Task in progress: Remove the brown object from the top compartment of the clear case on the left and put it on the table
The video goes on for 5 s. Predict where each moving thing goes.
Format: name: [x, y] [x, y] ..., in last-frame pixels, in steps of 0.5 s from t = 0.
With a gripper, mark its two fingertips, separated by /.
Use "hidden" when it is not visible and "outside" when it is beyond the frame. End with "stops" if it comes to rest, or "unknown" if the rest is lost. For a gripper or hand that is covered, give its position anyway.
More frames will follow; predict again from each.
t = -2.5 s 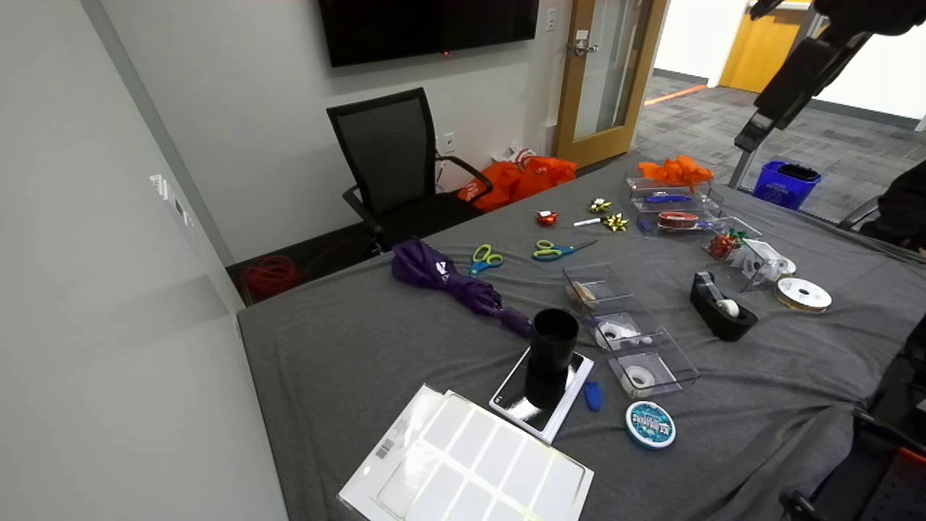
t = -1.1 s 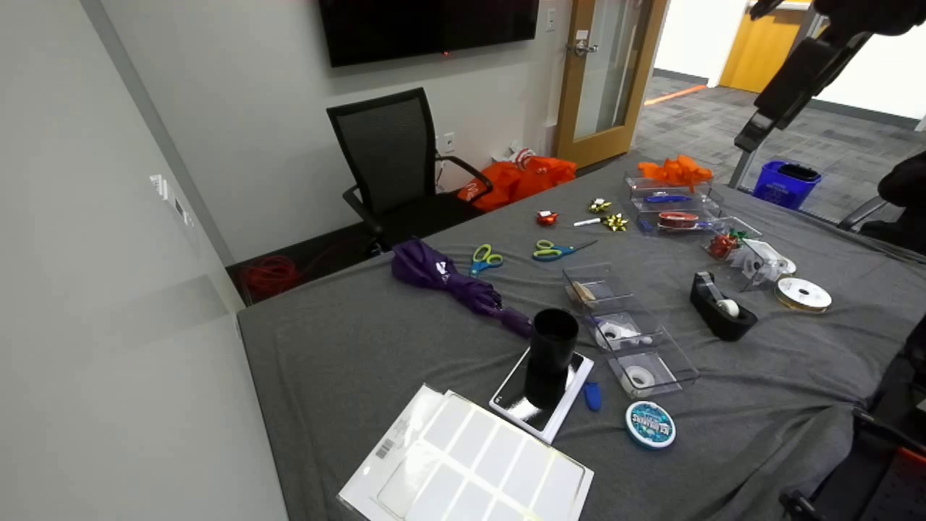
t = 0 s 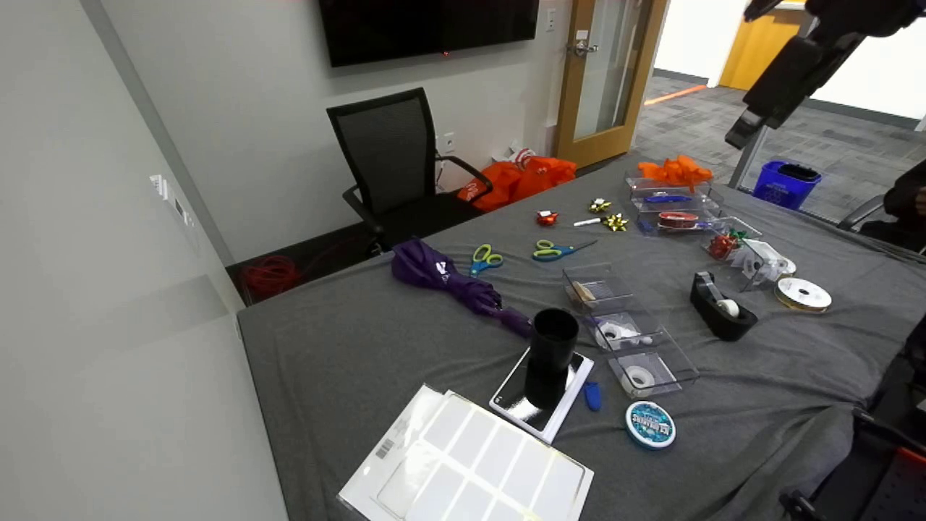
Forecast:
gripper: [767, 119]/[736, 138] [764, 121]/[733, 140] [761, 124]/[731, 143] [728, 125]/[708, 147] [709, 125]/[709, 153] [720, 109]/[733, 139] [718, 110]/[731, 140] [677, 138]/[698, 162] [650, 188]/[677, 208] [642, 207]/[672, 226] [639, 208]/[669, 228]

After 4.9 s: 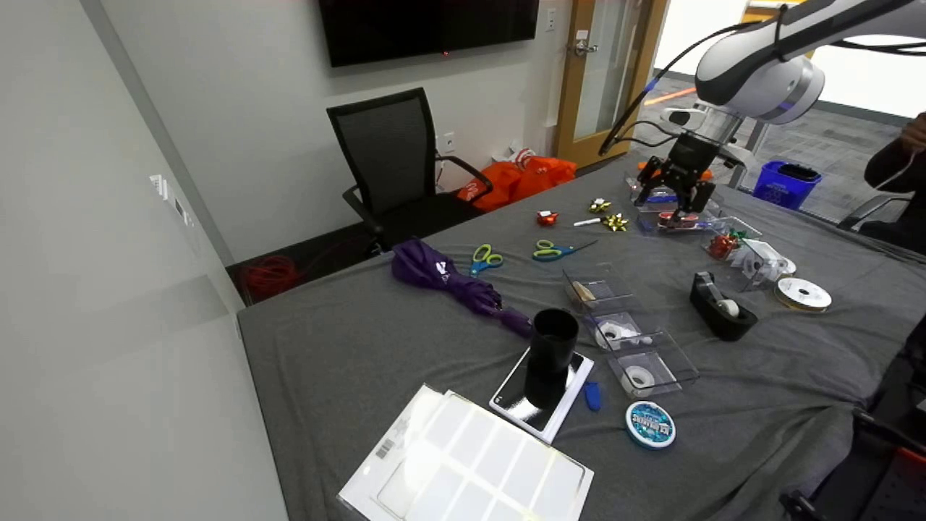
round blue mint container: [650, 426] [650, 426] [650, 426] [650, 426] [650, 426] [650, 426] [650, 426] [650, 431] [652, 438] [656, 447] [657, 449]
gripper: [641, 206]/[671, 226] [623, 230]/[649, 250] [602, 260]/[627, 279] [598, 265]/[623, 284] [595, 276]/[612, 288] [589, 282]/[603, 294] [581, 286]/[596, 300] [578, 285]/[599, 304] [582, 292]/[590, 300] [587, 297]/[588, 297] [606, 293]/[607, 293]

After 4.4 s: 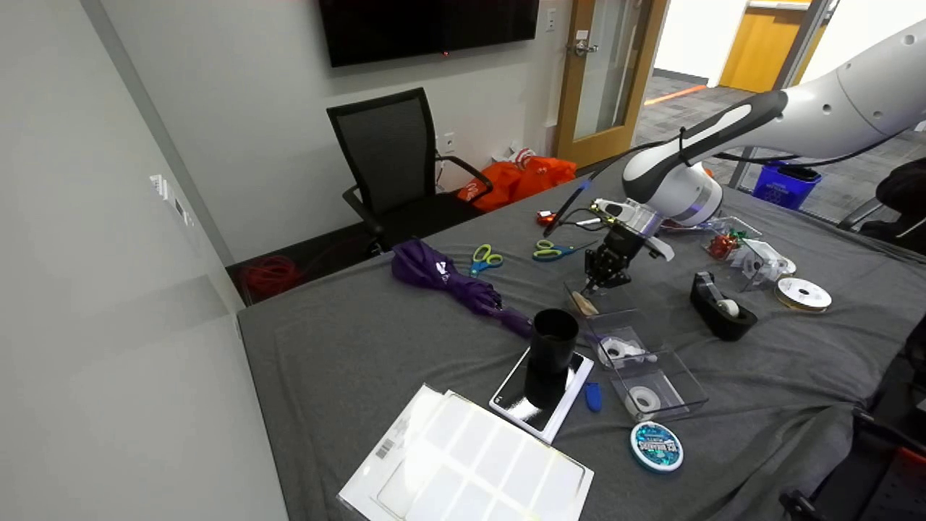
gripper: [587, 297]/[587, 297] [600, 297]/[600, 297] [619, 268]/[619, 268] [603, 271]/[604, 272] [617, 252]/[630, 265] [610, 248]/[632, 268] [604, 258]/[626, 277] [597, 264]/[619, 284] [589, 281]/[610, 303] [585, 293]/[604, 312] [583, 299]/[593, 309]

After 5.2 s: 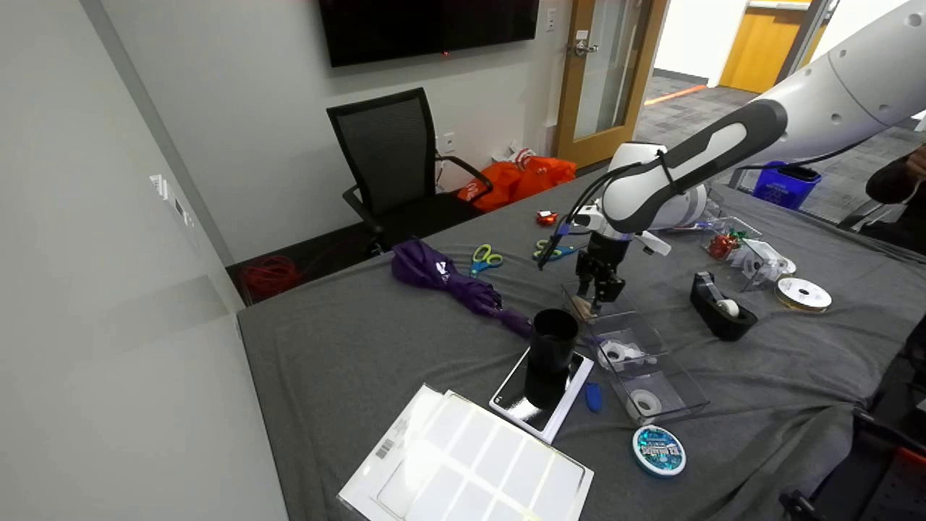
small brown block: [583, 308] [582, 306] [586, 304] [590, 303] [594, 281] [597, 241] [605, 214] [620, 208] [628, 202] [641, 208] [651, 229]
gripper: [581, 297]/[594, 311] [577, 298]/[593, 317] [577, 300]/[589, 314] [585, 303]/[598, 316] [594, 286]/[609, 300] [592, 244]/[604, 258] [610, 202]/[619, 215] [631, 202]/[641, 212] [627, 199]/[633, 211] [646, 203]/[646, 216] [654, 223]/[652, 236]

